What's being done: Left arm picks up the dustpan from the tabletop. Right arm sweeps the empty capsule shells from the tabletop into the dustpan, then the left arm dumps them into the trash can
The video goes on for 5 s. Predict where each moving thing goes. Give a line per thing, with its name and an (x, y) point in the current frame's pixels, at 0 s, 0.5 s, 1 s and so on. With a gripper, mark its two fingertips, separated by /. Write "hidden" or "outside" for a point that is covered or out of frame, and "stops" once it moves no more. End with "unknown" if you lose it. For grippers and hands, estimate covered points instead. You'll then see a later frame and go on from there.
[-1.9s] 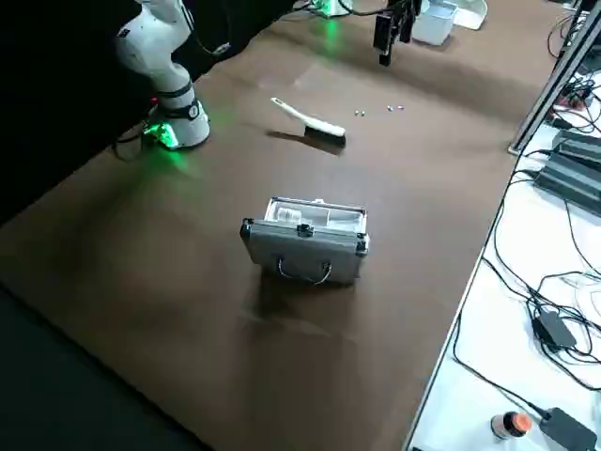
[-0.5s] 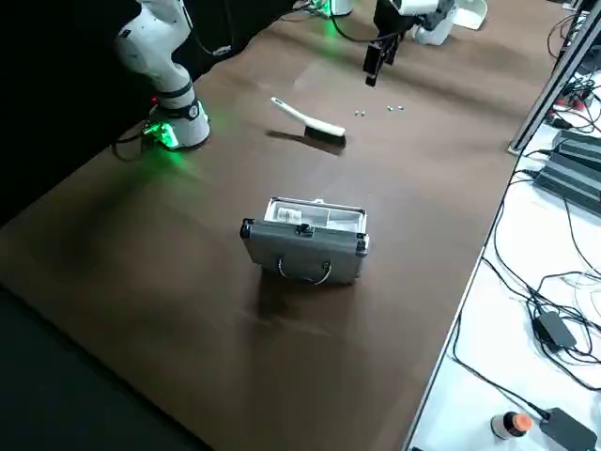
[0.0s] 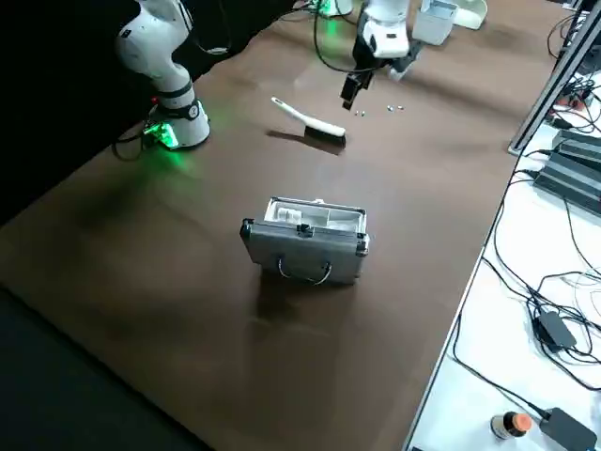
robot's right gripper: (345, 108)/(361, 89) (314, 113)/(330, 95) (300, 118)/(314, 100) (304, 116)/(317, 98) (301, 120)/(312, 104) (295, 122)/(303, 110) (289, 121)/(296, 110) (289, 119)/(294, 111) (289, 119)/(294, 110) (299, 109)/(304, 99) (293, 113)/(299, 103)

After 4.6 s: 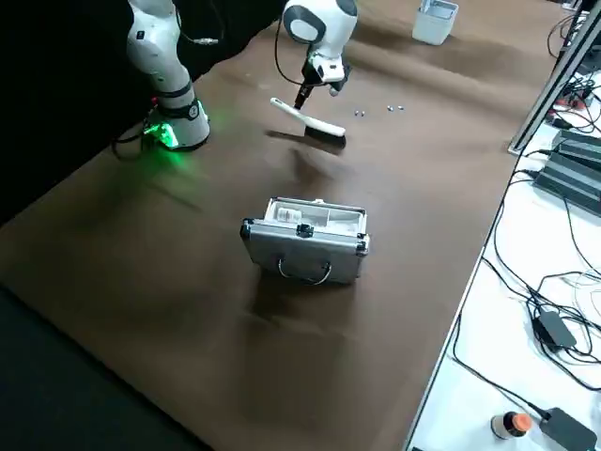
white hand brush with black bristles: (315, 125) (315, 125) (315, 125) (315, 125) (315, 125) (315, 125) (317, 123) (318, 122) (323, 120) (331, 119) (337, 120)
pale green dustpan: hidden hidden hidden (447, 15) (440, 28) (433, 39) (426, 49) (418, 58) (408, 67) (397, 75) (396, 78)
robot's left gripper: outside outside outside outside (461, 0)/outside (454, 12)/(447, 9) (448, 20)/(440, 18) (441, 28)/(434, 26) (433, 34)/(426, 31) (421, 45)/(414, 43) (421, 53)/(414, 51)
robot's right gripper: (298, 108)/(303, 99) (291, 114)/(297, 104) (291, 116)/(296, 107) (290, 117)/(295, 108) (290, 118)/(294, 110) (290, 120)/(294, 113) (291, 119)/(293, 115) (293, 119)/(295, 114) (297, 119)/(300, 114) (307, 113)/(310, 109) (315, 111)/(319, 107)

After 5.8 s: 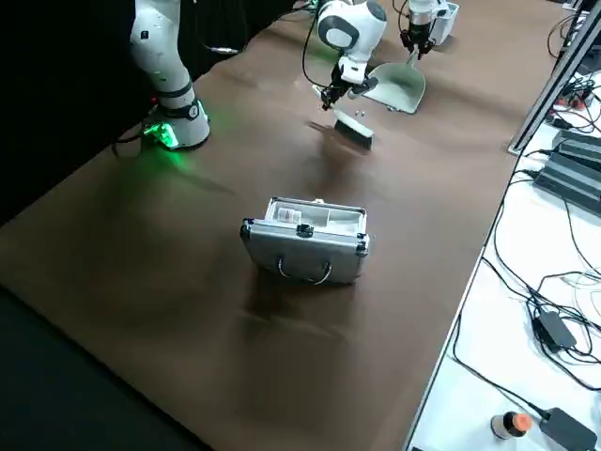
white hand brush with black bristles: (347, 121) (352, 115) (358, 110) (364, 105) (370, 102) (376, 99) (376, 95) (377, 90) (379, 85) (382, 82) (384, 80)
robot's right gripper: (326, 109)/(330, 107) (330, 107)/(335, 105) (337, 101)/(342, 99) (343, 95)/(347, 93) (350, 93)/(354, 91) (355, 92)/(359, 89) (356, 88)/(360, 85) (356, 84)/(360, 81) (359, 79)/(363, 76) (359, 72)/(364, 69) (364, 71)/(368, 67)

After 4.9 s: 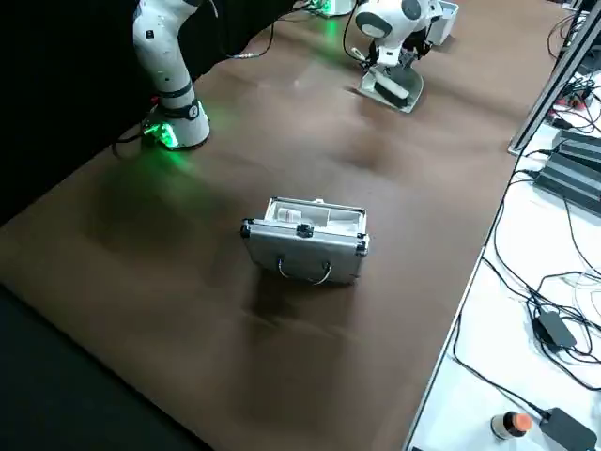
white hand brush with black bristles: (384, 80) (385, 78) (385, 77) (388, 72) (394, 64) (400, 57) (393, 71) (383, 88) (347, 112) (326, 110) (318, 114)
pale green dustpan: (393, 84) (393, 84) (393, 84) (395, 84) (398, 84) (401, 85) (416, 75) (434, 62) (462, 11) hidden hidden
small capsule shell: hidden hidden hidden hidden hidden (410, 92) (425, 83) (439, 74) hidden hidden hidden
small capsule shell: hidden hidden hidden hidden hidden (414, 96) (429, 86) (444, 77) hidden hidden hidden
robot's left gripper: (420, 56)/(413, 53) (420, 56)/(413, 53) (420, 56)/(413, 53) (422, 56)/(415, 54) (423, 57)/(416, 54) (426, 56)/(418, 54) (435, 54)/(427, 52) (446, 45)/(438, 42) (473, 10)/(464, 8) outside outside
robot's right gripper: (364, 71)/(368, 67) (363, 68)/(367, 63) (363, 64)/(367, 59) (365, 60)/(369, 55) (367, 58)/(371, 52) (376, 44)/(380, 37) (373, 50)/(377, 44) (353, 79)/(358, 73) (321, 103)/(325, 97) (298, 104)/(302, 99) (290, 105)/(294, 100)

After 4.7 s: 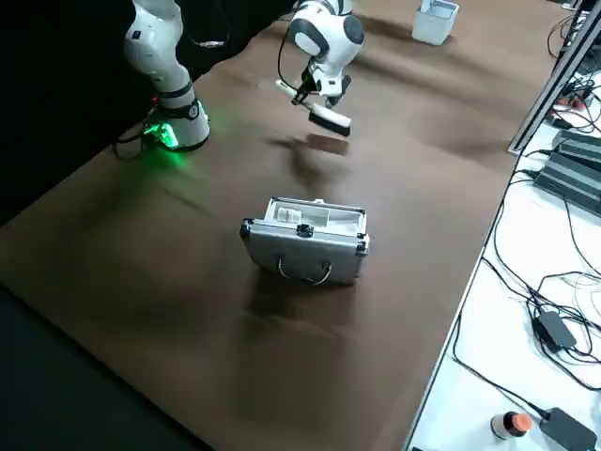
white hand brush with black bristles: (319, 110) (318, 116) (316, 122) (318, 125) (320, 127) stops
robot's right gripper: (293, 103)/(297, 98) (292, 107)/(296, 102) (292, 114)/(295, 110) (296, 119)/(300, 114) (298, 123)/(302, 119) (298, 124)/(305, 116) (297, 120)/(309, 107) (320, 97)/(334, 79) (342, 81)/(356, 61) (346, 88)/(359, 68) (353, 90)/(366, 71)

